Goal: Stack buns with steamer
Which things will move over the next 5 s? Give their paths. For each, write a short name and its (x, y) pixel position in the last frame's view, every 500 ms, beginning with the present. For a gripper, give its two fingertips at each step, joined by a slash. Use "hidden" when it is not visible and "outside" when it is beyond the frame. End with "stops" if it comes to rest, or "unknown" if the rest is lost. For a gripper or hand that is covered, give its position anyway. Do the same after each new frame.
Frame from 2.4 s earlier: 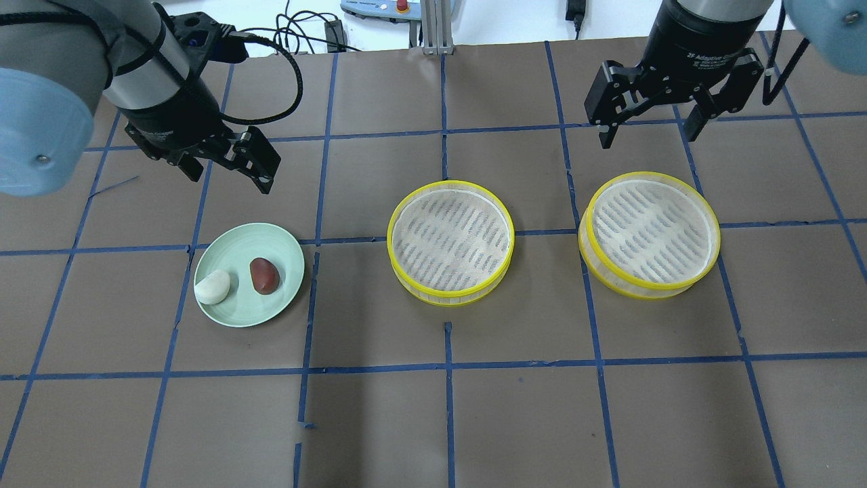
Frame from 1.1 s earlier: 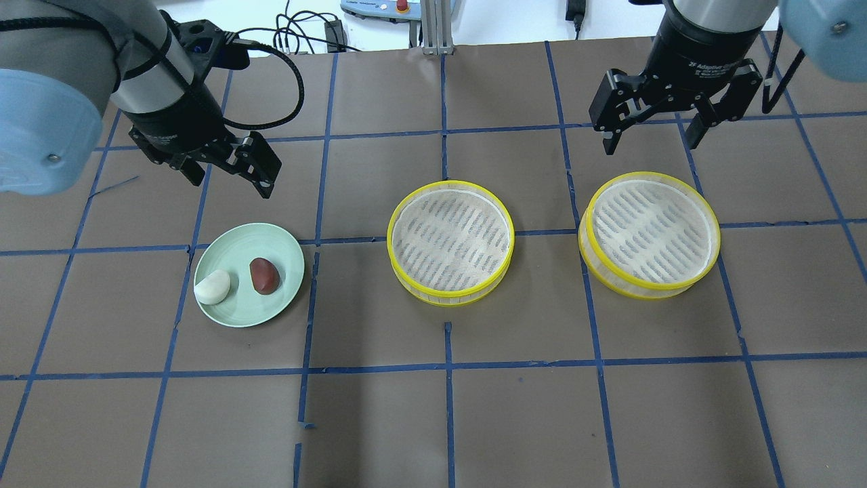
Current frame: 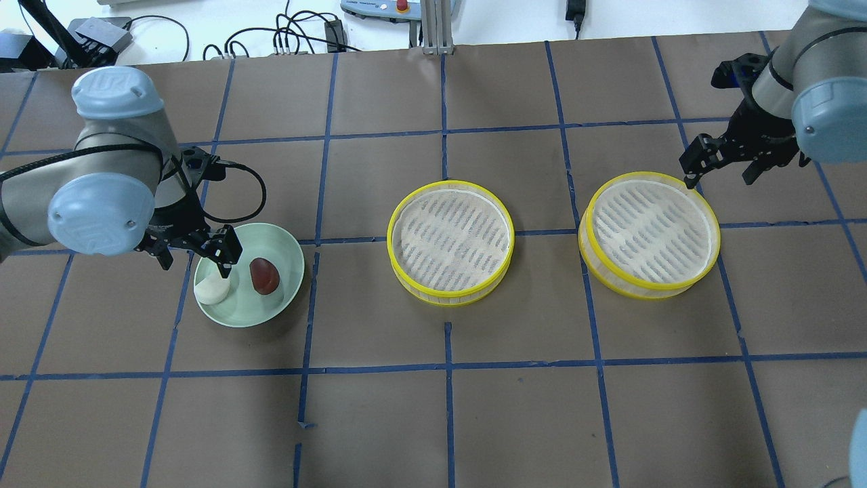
white bun: (213, 287) (213, 287) (213, 287) (215, 281) (225, 239) (330, 220) (408, 216) (412, 220) (414, 224) (415, 225) hidden
yellow-rimmed steamer tray: (649, 235) (649, 235) (649, 235) (649, 234) (652, 230) (655, 224) (655, 213) (640, 201) (594, 191) (527, 195) (465, 214)
robot's left gripper: (173, 267)/(226, 274) (189, 278)/(236, 284) (199, 289)/(226, 293) (211, 285)/(214, 285) (224, 243)/(226, 243) (335, 222)/(337, 222) (426, 223)/(433, 222) (416, 223)/(457, 216) (338, 212)/(389, 209) (254, 252)/(303, 250) (245, 277)/(285, 274)
robot's right gripper: (689, 184)/(744, 181) (696, 214)/(746, 214) (696, 226)/(727, 227) (705, 229)/(715, 229) (711, 226)/(716, 226) (716, 220)/(721, 220) (722, 210)/(727, 210) (718, 202)/(723, 203) (666, 195)/(671, 196) (586, 207)/(592, 209) (526, 234)/(531, 236)

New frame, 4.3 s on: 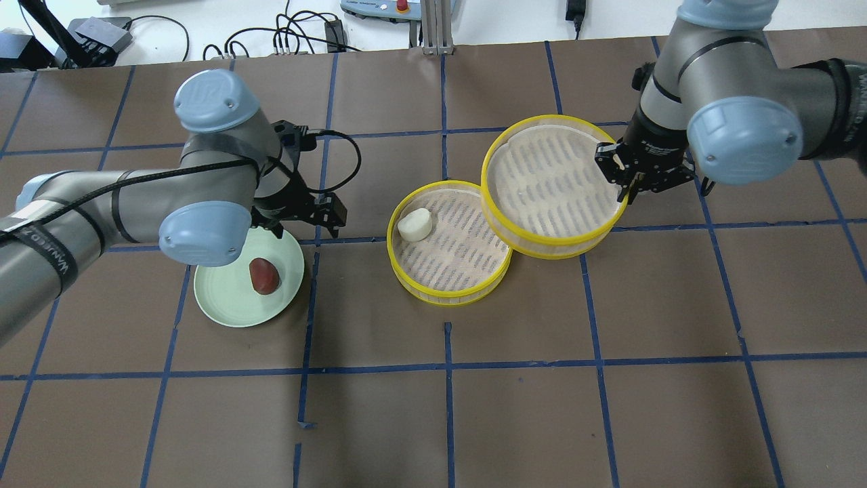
brown bun: (264, 275) (264, 275) (268, 277) (267, 259) (274, 228) (294, 193) (348, 171) (386, 178) (440, 194) (452, 196) (457, 197)
yellow-rimmed steamer tray: (554, 187) (492, 206) (456, 218) (450, 221) stops
robot's left gripper: (285, 233)/(335, 232) (242, 270)/(287, 267) (253, 281)/(281, 279) (264, 268)/(266, 268) (258, 231)/(261, 231) (290, 194)/(292, 194) (344, 171)/(347, 171) (381, 179)/(385, 179) (429, 197)/(434, 196) (414, 198)/(459, 188) (357, 162)/(413, 170)
robot's right gripper: (621, 198)/(627, 199) (545, 225)/(550, 226) (514, 240)/(518, 242) (511, 244)/(516, 247) (510, 246)/(514, 248) (508, 247)/(513, 249) (506, 247)/(514, 251) (502, 217)/(546, 233) (571, 170)/(635, 181) (607, 148)/(685, 148) (607, 169)/(683, 164)

